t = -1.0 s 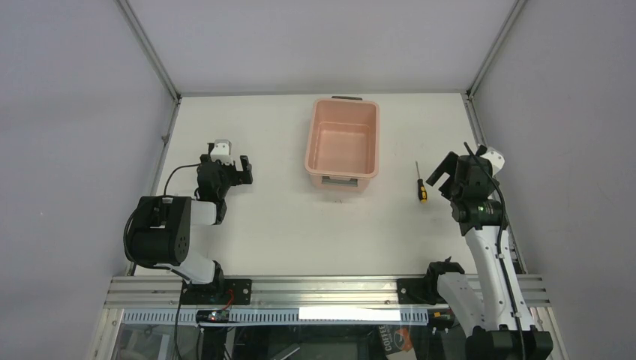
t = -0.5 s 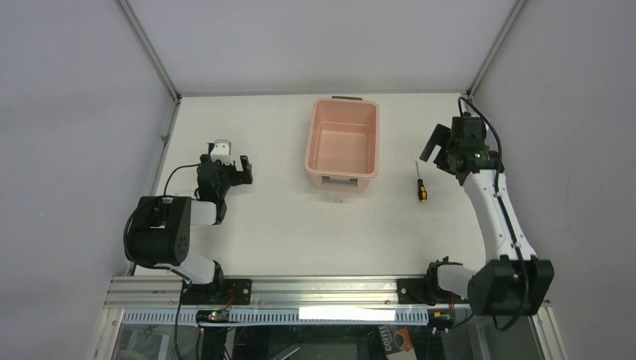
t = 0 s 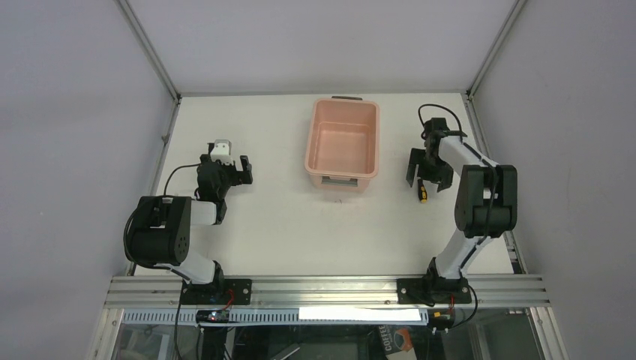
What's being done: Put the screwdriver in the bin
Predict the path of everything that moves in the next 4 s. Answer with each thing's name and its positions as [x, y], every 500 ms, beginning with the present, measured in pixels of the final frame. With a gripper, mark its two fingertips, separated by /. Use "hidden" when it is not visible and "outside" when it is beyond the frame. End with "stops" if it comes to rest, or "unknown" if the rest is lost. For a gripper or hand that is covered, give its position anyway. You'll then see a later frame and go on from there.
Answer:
black and yellow screwdriver: [421, 185] [422, 186] [430, 150] [372, 138] [351, 149] [344, 159] stops
right gripper: [410, 186]/[438, 191] [419, 191]/[427, 193] [426, 157]/[433, 158] [367, 145]/[375, 146] [347, 156]/[355, 156] [334, 161]/[355, 162] [339, 132]/[358, 131] [404, 128]/[422, 128] [421, 125]/[438, 126]

